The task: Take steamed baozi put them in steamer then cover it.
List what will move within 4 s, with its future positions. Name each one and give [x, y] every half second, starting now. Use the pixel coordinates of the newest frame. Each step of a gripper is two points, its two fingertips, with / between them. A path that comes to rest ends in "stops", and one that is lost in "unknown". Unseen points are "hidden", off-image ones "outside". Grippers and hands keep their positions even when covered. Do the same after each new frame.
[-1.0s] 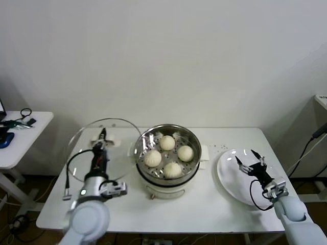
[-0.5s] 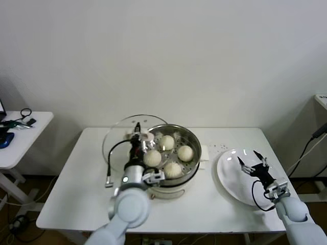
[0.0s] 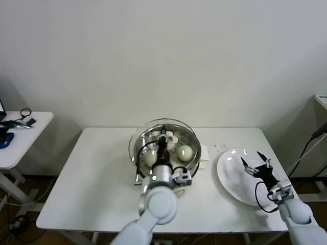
robot's left gripper: [162, 125]/[162, 127] [169, 127]/[169, 128] [169, 131]/[169, 132] [169, 131]/[169, 132] [168, 129]/[168, 135] [165, 127]/[167, 141] [154, 129]/[159, 144] [119, 129]/[133, 143] [91, 148]/[113, 155]

